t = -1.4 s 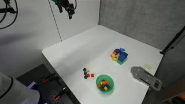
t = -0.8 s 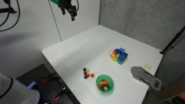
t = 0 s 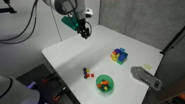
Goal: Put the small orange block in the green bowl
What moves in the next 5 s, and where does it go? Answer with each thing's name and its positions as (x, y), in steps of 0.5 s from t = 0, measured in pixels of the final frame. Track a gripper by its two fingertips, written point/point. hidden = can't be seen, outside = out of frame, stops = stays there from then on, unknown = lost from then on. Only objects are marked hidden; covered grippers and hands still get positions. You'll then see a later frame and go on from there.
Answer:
small orange block: (92, 75) (92, 75) (92, 75) (92, 75) (92, 75) (92, 75) hidden hidden hidden hidden (103, 85)
gripper: (86, 39)/(79, 34) (90, 53)/(85, 47) (93, 65)/(91, 58) (93, 72)/(91, 65) (92, 74)/(91, 66) (93, 78)/(93, 70) (93, 78)/(92, 71) (93, 78)/(92, 74) (94, 73)/(94, 71) (99, 74)/(99, 71) (103, 81)/(103, 73)

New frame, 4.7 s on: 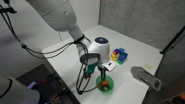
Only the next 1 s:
gripper: (103, 79)/(103, 75) (100, 76)/(99, 67) (91, 65)/(86, 58)

